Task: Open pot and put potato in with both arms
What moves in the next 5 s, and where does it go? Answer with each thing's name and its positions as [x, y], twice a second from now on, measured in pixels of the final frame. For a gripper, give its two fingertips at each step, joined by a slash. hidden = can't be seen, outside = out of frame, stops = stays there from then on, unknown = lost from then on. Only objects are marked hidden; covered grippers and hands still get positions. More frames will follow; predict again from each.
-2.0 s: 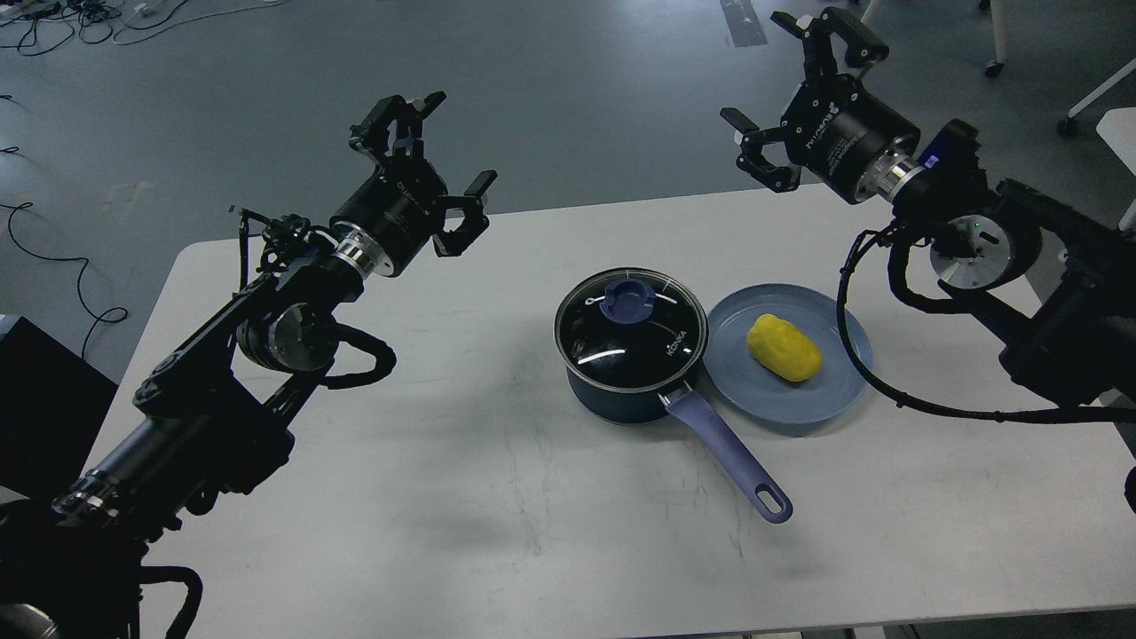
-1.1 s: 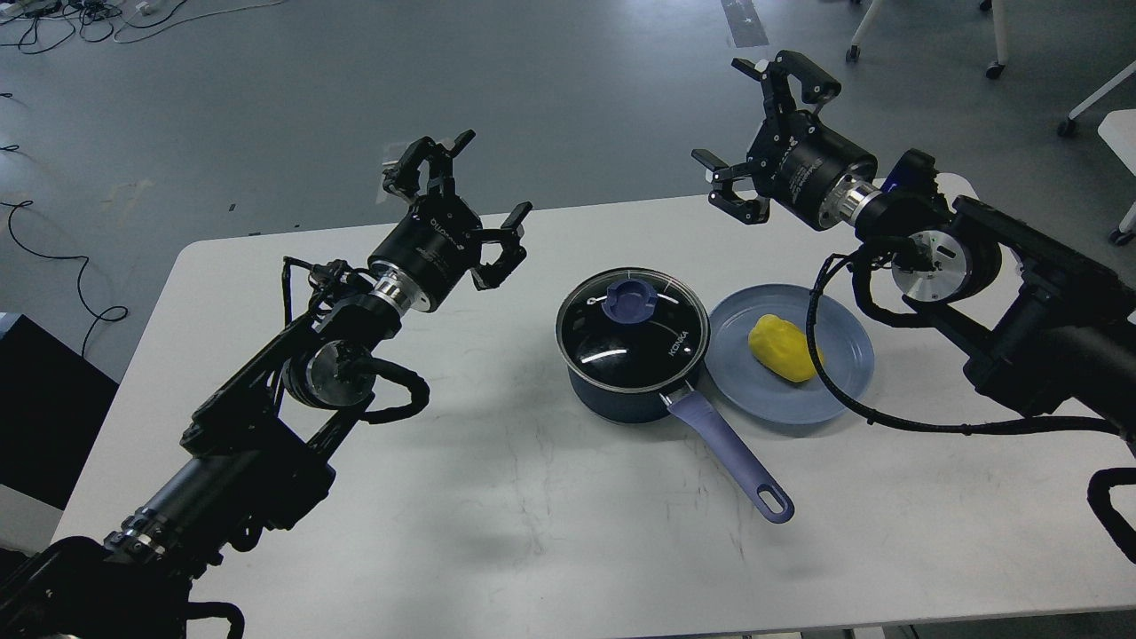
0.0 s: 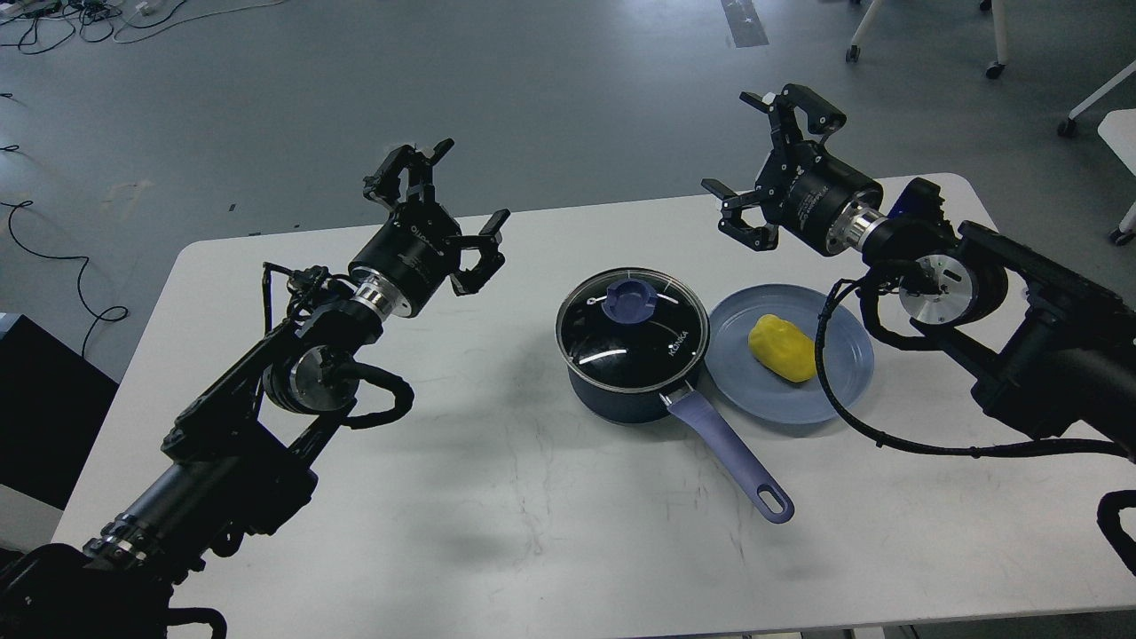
robot's left gripper: [449, 133]/[500, 198] [580, 104]/[544, 140] [657, 261]/[599, 221] [686, 306]/[632, 254] [680, 325]/[628, 274] [683, 334]/[631, 283] [676, 334]/[625, 285] [682, 334]/[630, 286] [671, 327]/[628, 288] [676, 333]/[638, 296] [676, 321]/[641, 288]
robot's right gripper: [740, 95]/[703, 175] [812, 79]/[767, 157] [860, 88]/[812, 162] [870, 115]/[822, 187] [873, 128]/[827, 199] [881, 144]/[836, 213] [879, 144]/[834, 213] stops

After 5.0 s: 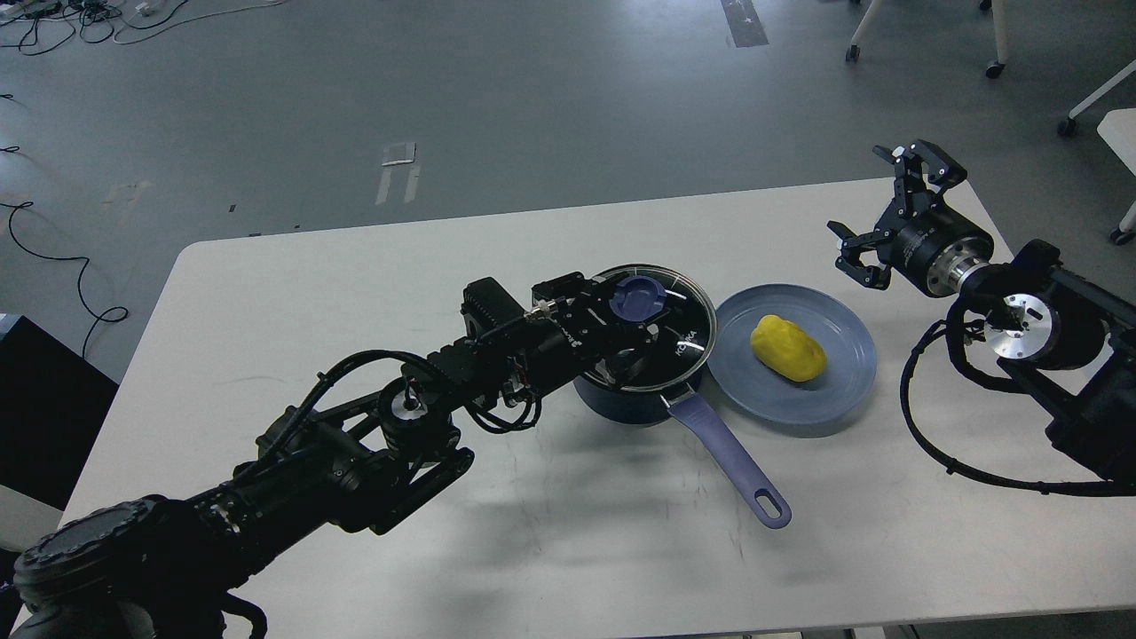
glass lid with blue knob: [641, 327] [644, 318] [584, 274] [531, 328] [478, 382] [463, 401] stops
yellow potato: [788, 348] [788, 348] [788, 348] [788, 348] [788, 348] [788, 348] [788, 348] [788, 348] [788, 348] [776, 346] [750, 322]
robot's left gripper: [676, 321]/[641, 288] [681, 307]/[649, 276] [606, 269]/[576, 236] [487, 326]/[458, 297] [479, 376]/[447, 353] [491, 387]/[443, 359] [421, 152]/[391, 183] [417, 94]/[437, 170] [418, 110]/[439, 184] [419, 128]/[438, 200] [422, 133]/[439, 204]
robot's right gripper: [873, 149]/[829, 217] [873, 147]/[829, 216] [871, 136]/[827, 205] [868, 130]/[824, 200] [860, 107]/[816, 179] [864, 107]/[820, 179] [830, 69]/[842, 134] [780, 289]/[826, 268] [756, 346]/[799, 323] [751, 364]/[761, 358] [743, 267]/[754, 259]

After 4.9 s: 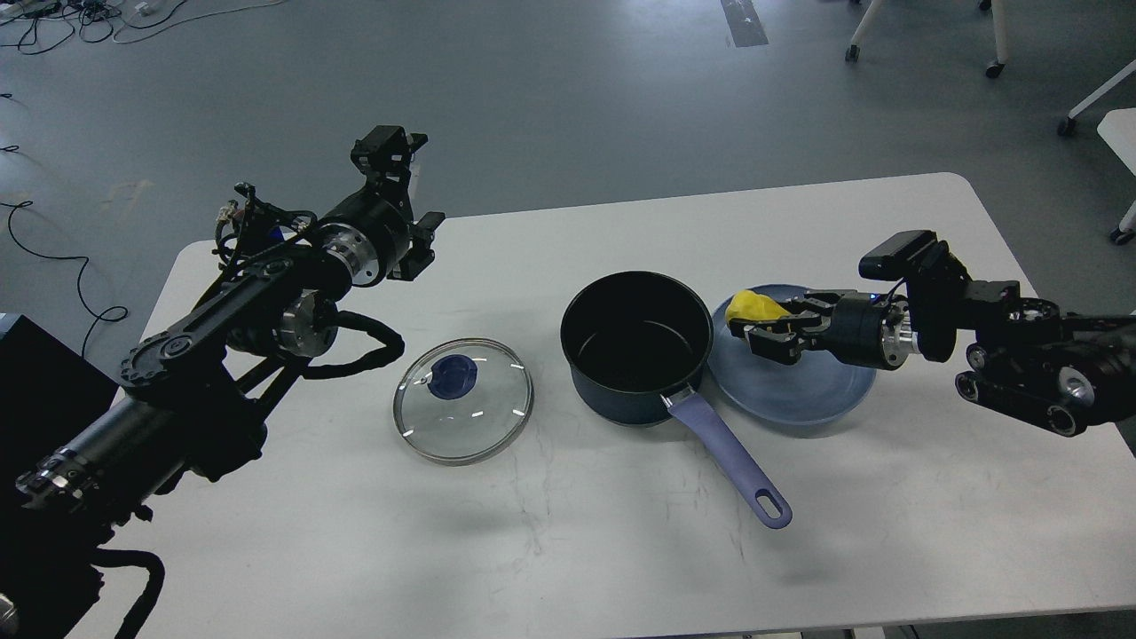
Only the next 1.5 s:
yellow potato: [760, 319] [701, 331] [642, 343] [600, 355]
robot's left gripper: [421, 133]/[439, 204] [444, 136]/[461, 207] [455, 130]/[473, 204] [448, 119]/[481, 195]
robot's right gripper: [738, 308]/[749, 302] [643, 275]/[654, 262] [614, 310]/[652, 263] [666, 64]/[671, 135]

